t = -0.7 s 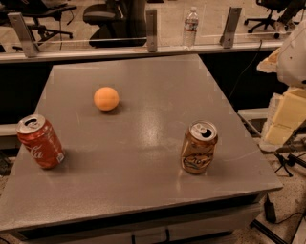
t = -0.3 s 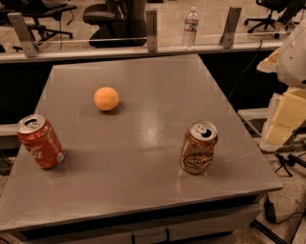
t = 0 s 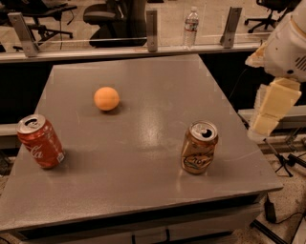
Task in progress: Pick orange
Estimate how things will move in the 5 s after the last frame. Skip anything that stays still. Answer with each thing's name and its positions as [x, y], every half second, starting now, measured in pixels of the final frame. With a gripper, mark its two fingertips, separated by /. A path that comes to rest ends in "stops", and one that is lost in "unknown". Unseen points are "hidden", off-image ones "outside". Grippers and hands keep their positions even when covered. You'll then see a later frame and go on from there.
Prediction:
orange: [107, 99] [107, 99] [107, 99] [107, 99] [107, 99] [107, 99] [107, 99] [107, 99] [107, 99] [105, 101] [105, 90]
robot gripper: [255, 138]/[247, 63] [226, 118]/[222, 54] [198, 110]/[198, 52] [169, 107]/[174, 54] [140, 104]/[149, 56] [116, 108]/[127, 64] [101, 113]/[113, 71] [93, 116]/[106, 77] [92, 117]/[105, 82] [98, 112]/[107, 92] [98, 100]/[107, 81]

